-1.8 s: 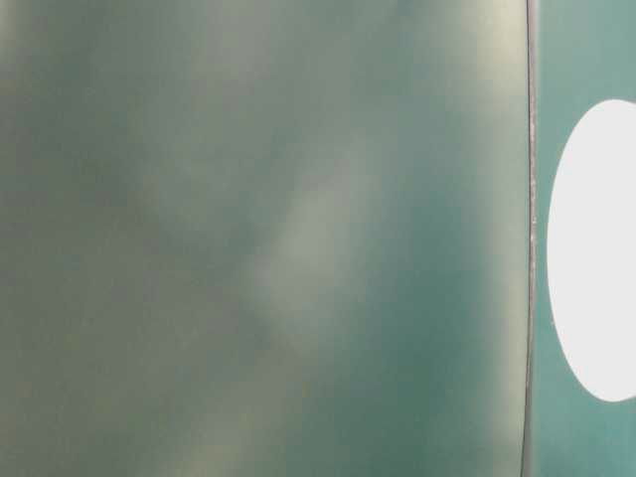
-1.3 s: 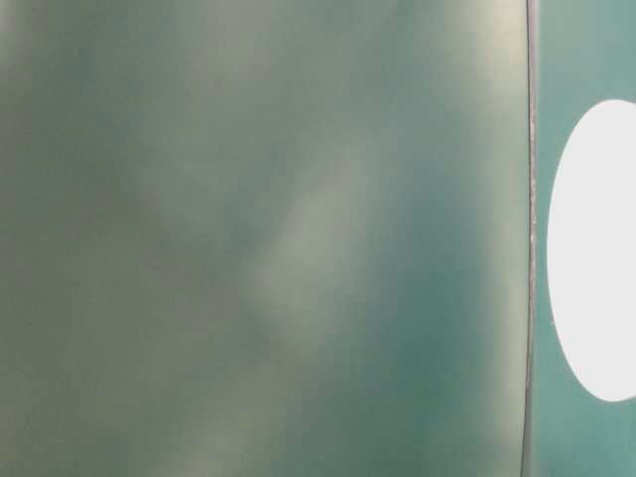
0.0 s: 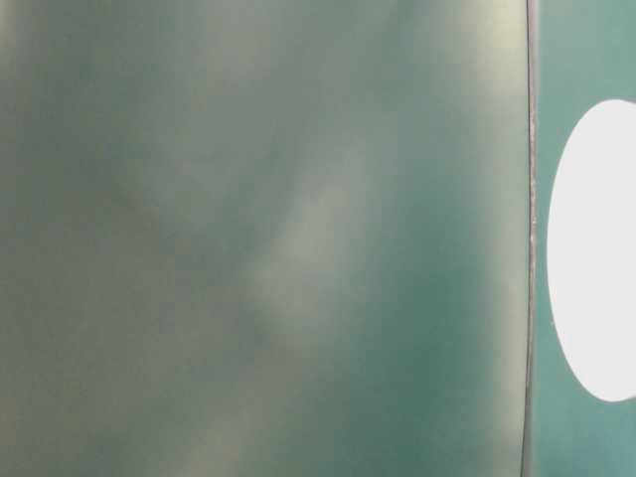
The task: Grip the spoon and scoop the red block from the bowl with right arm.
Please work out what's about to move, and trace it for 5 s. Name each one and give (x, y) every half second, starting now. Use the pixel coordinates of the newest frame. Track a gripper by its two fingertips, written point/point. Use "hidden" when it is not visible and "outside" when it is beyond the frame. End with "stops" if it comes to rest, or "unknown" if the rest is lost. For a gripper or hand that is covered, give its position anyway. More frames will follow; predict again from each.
red plastic spoon: hidden hidden (582, 15) (429, 20) (406, 30) (393, 44) (415, 73) (447, 100) (488, 107) (535, 119) (585, 137)
robot's right gripper: outside outside outside outside outside outside (303, 1)/(325, 25) (341, 60)/(356, 75) (389, 71)/(395, 82) (448, 108)/(443, 118) (499, 120)/(488, 131)

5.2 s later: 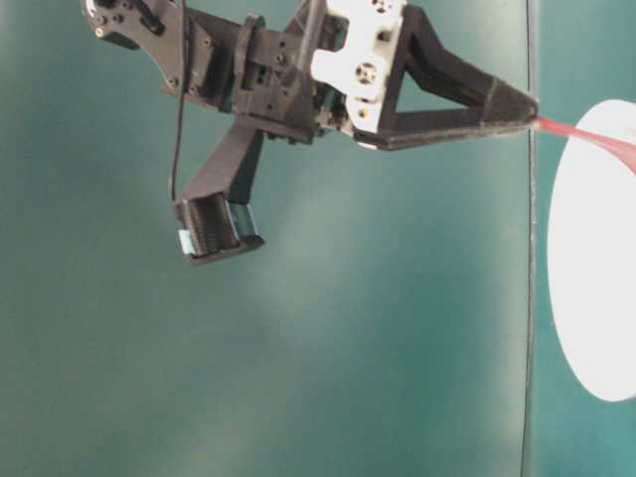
red plastic spoon: (606, 144) (598, 195) (588, 239) (582, 246) (581, 247) (575, 236) (564, 224) (566, 222) (560, 216) (569, 192) (584, 179)
small red-orange block: hidden hidden (634, 342) (634, 346) (634, 346) (628, 339) (613, 333) (607, 324) (585, 313) (584, 280) (600, 263)
robot's right gripper: (506, 138)/(494, 147) (512, 185)/(499, 188) (490, 227)/(479, 224) (487, 233)/(476, 230) (484, 235)/(474, 231) (482, 219)/(472, 216) (468, 197)/(460, 196) (489, 185)/(478, 186) (483, 167)/(471, 169) (501, 134)/(487, 139) (519, 119)/(503, 125)

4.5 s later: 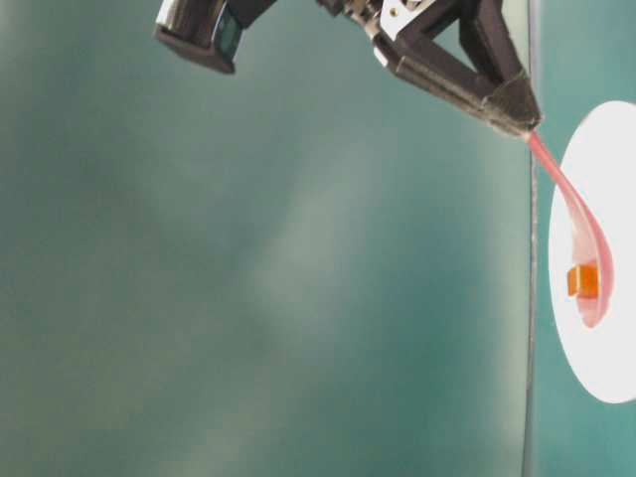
red plastic spoon: (569, 192) (584, 179) (583, 180) (539, 168) (457, 167) (410, 167) (387, 173) stops
small red-orange block: (584, 280) (600, 263) (599, 265) (554, 257) (469, 256) (422, 257) (399, 262) stops
robot's right gripper: (502, 134)/(487, 139) (519, 119)/(503, 125) (516, 121)/(500, 127) (466, 107)/(457, 116) (381, 102)/(384, 113) (334, 102)/(343, 112) (309, 107)/(320, 117) stops

